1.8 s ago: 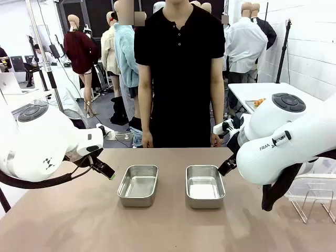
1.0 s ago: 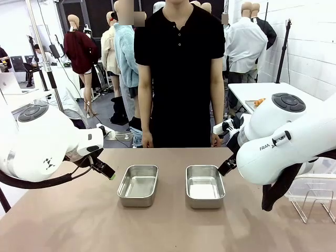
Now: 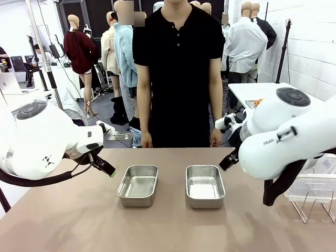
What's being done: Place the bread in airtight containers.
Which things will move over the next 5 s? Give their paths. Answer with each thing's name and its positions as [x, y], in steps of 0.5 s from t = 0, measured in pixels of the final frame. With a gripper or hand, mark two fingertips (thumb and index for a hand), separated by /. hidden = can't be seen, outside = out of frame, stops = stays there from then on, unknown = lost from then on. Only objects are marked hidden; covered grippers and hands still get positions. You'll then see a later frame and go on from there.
metal baking tray: [277, 110] [277, 110] [277, 110] [277, 110] [277, 110] [277, 110] [266, 110] [240, 111] [213, 112] [186, 114] [180, 113]
metal tongs: hidden hidden [285, 114] [285, 114] [285, 114] [285, 114] [268, 113] [226, 111] [184, 109] [153, 111] [147, 110]
croissant: hidden hidden [270, 107] [270, 107] [270, 107] hidden hidden hidden [202, 107] [180, 109] [176, 108]
croissant: [264, 102] [264, 102] [264, 102] [264, 102] [264, 102] [264, 102] [258, 103] [242, 103] [227, 104] [205, 106] [202, 106]
hand on the left: [151, 148]/[148, 152] [150, 147]/[147, 152] [154, 147]/[151, 152] [184, 144]/[181, 150] [239, 128]/[238, 133] [274, 112]/[274, 117] [262, 115]/[259, 121] [217, 111]/[214, 118] [173, 108]/[170, 115] [143, 111]/[138, 115] [139, 110]/[133, 113]
hand on the right: [211, 145]/[215, 148] [211, 144]/[215, 146] [211, 140]/[214, 143] [217, 126]/[221, 129] [236, 106]/[240, 109] [250, 97]/[254, 100] [249, 100]/[255, 101] [243, 101]/[249, 103] [236, 103]/[243, 104] [220, 105]/[227, 108] [218, 105]/[225, 108]
robot's left gripper: [114, 175]/[98, 165] [103, 152]/[88, 143] [88, 137]/[77, 130] stops
robot's right gripper: [240, 157]/[222, 169] [260, 127]/[240, 135] [272, 116]/[253, 123] stops

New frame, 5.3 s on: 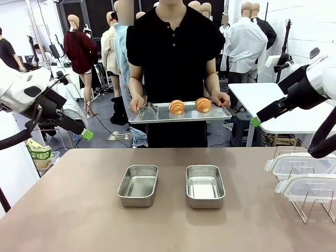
robot's left gripper: [90, 138]/[79, 131] [90, 138]/[79, 131] [94, 140]/[82, 134] [119, 150]/[102, 150] [123, 159]/[104, 159] [123, 172]/[101, 172] [123, 174]/[100, 174] [128, 174]/[106, 175] [134, 177]/[112, 178] [133, 181]/[111, 182] [132, 184]/[110, 185]
robot's right gripper: [272, 117]/[253, 124] [272, 117]/[253, 124] [268, 121]/[248, 127] [245, 154]/[223, 159] [243, 174]/[220, 179] [243, 177]/[220, 182] [243, 176]/[220, 181] [244, 178]/[220, 182] [233, 182]/[210, 184] [234, 183]/[211, 185] [234, 185]/[211, 187]

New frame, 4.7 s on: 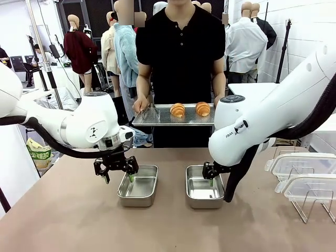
stainless steel container: [138, 186] [138, 186] [138, 186] [137, 186] [135, 186] [134, 184] [137, 167] [138, 152] [136, 148] stops
stainless steel container: [205, 187] [205, 187] [205, 187] [206, 187] [208, 187] [208, 182] [214, 163] [222, 153] [224, 155] stops
metal baking tray: [180, 114] [181, 114] [181, 114] [181, 114] [181, 113] [181, 113] [181, 113] [180, 113] [180, 113] [178, 112] [173, 113]
metal tongs: [151, 109] [151, 109] [151, 109] [151, 109] [151, 108] [151, 108] [151, 108] [151, 108] [150, 108] [149, 107] [141, 106]
croissant: [177, 110] [178, 110] [178, 110] [178, 109] [178, 109] [178, 109] [178, 109] [178, 108] [177, 108] [176, 108] [170, 108]
croissant: [203, 109] [203, 109] [203, 109] [203, 108] [203, 107] [203, 107] [203, 107] [203, 107] [202, 107] [201, 106] [194, 107]
hand on the left: [143, 109]/[138, 113] [143, 109]/[138, 113] [144, 109]/[139, 113] [144, 108]/[139, 112] [144, 108]/[139, 112] [144, 108]/[139, 112] [144, 108]/[139, 112] [144, 108]/[139, 112] [143, 108]/[138, 112] [146, 102]/[141, 107] [145, 97]/[139, 103]
hand on the right: [217, 109]/[224, 112] [217, 109]/[224, 112] [217, 109]/[224, 111] [217, 108]/[224, 111] [217, 107]/[224, 110] [217, 107]/[224, 110] [217, 108]/[224, 110] [218, 107]/[224, 110] [217, 107]/[223, 110] [216, 107]/[222, 109] [209, 108]/[215, 110]
robot's left gripper: [132, 182]/[110, 183] [132, 185]/[110, 186] [130, 189]/[114, 189] [126, 190]/[120, 190] [123, 190]/[122, 190] [120, 190]/[119, 190] [122, 174]/[121, 174] [125, 155]/[124, 156] [121, 153]/[120, 153] stops
robot's right gripper: [234, 184]/[211, 186] [234, 185]/[211, 187] [231, 187]/[212, 189] [225, 189]/[218, 189] [222, 188]/[221, 188] [222, 186]/[221, 186] [227, 163]/[226, 163] [238, 155]/[237, 155] [239, 158]/[238, 158] stops

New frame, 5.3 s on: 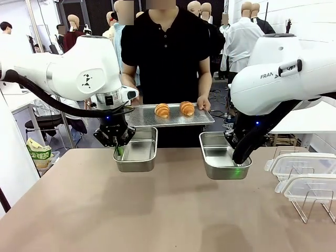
stainless steel container: [225, 156] [225, 156] [225, 156] [225, 156] [225, 156] [225, 156] [225, 156] [224, 162] [223, 173] [223, 184] [226, 189]
metal baking tray: [167, 114] [170, 116] [173, 119] [177, 119] [181, 119] [175, 114] [171, 113] [173, 113] [176, 114] stops
metal tongs: [131, 105] [151, 98] [169, 92] [184, 106] [200, 120] [167, 101] [160, 106] [163, 108] [167, 109] stops
croissant: [162, 110] [165, 110] [187, 104] [204, 130] [220, 156] [220, 158] [220, 158] [221, 165] [221, 176] [221, 187] [224, 192]
croissant: [187, 108] [186, 107] [190, 107] [193, 107] [196, 107] [191, 105] [189, 105] [193, 106] [198, 107] [203, 108] [201, 108]
hand on the left: [138, 100]/[132, 104] [151, 93]/[144, 101] [164, 83]/[158, 93] [178, 93]/[173, 104] [193, 102]/[188, 114] [161, 97]/[156, 104] [155, 104]/[150, 111] [158, 104]/[153, 111] [163, 105]/[157, 112] [167, 106]/[161, 112] [166, 106]/[159, 112]
hand on the right: [201, 109]/[207, 111] [198, 107]/[204, 108] [201, 106]/[207, 106] [203, 105]/[210, 106] [206, 105]/[212, 105] [203, 104]/[209, 105] [203, 105]/[209, 106] [206, 106]/[213, 108] [212, 108]/[219, 110] [217, 109]/[225, 111] [216, 109]/[224, 111]
robot's right gripper: [240, 158]/[239, 158] [240, 158]/[239, 158] [240, 158]/[239, 158] [240, 158]/[239, 158] [239, 158]/[239, 158] [239, 158]/[239, 158] [239, 158]/[239, 158] [240, 159]/[239, 158] [238, 177]/[237, 177] [237, 185]/[236, 185] [241, 190]/[240, 190]

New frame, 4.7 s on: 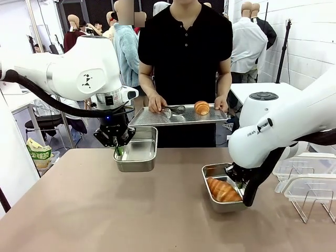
croissant: [224, 191] [225, 192] [223, 193] [222, 194] [220, 195] [218, 196] stops
robot's right gripper: [239, 188]/[238, 188] [241, 190]/[240, 190] [240, 192]/[239, 192] [238, 192]/[237, 192] [238, 196]/[235, 196] [244, 197]/[228, 196] [250, 192]/[225, 192] stops

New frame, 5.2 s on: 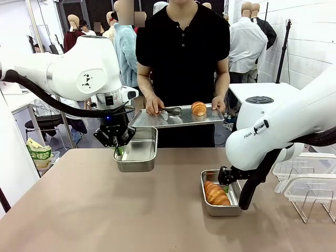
metal baking tray: [176, 116] [176, 116] [176, 115] [175, 116] [175, 117] [179, 117] [182, 118] [179, 117] [171, 114] [160, 112] [159, 112]
metal tongs: [166, 112] [166, 111] [166, 111] [172, 106] [175, 101] [157, 106] [140, 110] [138, 100] [154, 94] [154, 107] [152, 107]
croissant: [198, 109] [198, 108] [198, 108] [196, 109] [190, 113] [169, 127] [148, 140] [141, 147] [138, 151] stops
hand on the left: [164, 108]/[157, 114] [164, 107]/[157, 113] [163, 107]/[156, 113] [169, 100]/[164, 107] [172, 93]/[168, 101] [156, 93]/[153, 102] [140, 93]/[138, 103] [139, 88]/[132, 94] [150, 89]/[144, 97] [151, 103]/[145, 110] [149, 103]/[143, 109]
hand on the right: [214, 109]/[222, 112] [214, 109]/[222, 112] [213, 109]/[221, 112] [211, 110]/[219, 112] [211, 110]/[218, 113] [213, 109]/[220, 112] [216, 109]/[223, 111] [212, 108]/[219, 110] [205, 106]/[212, 109] [196, 105]/[203, 108] [195, 105]/[202, 108]
robot's right gripper: [251, 192]/[226, 192] [252, 188]/[227, 188] [259, 156]/[231, 158] [264, 150]/[236, 152] stops

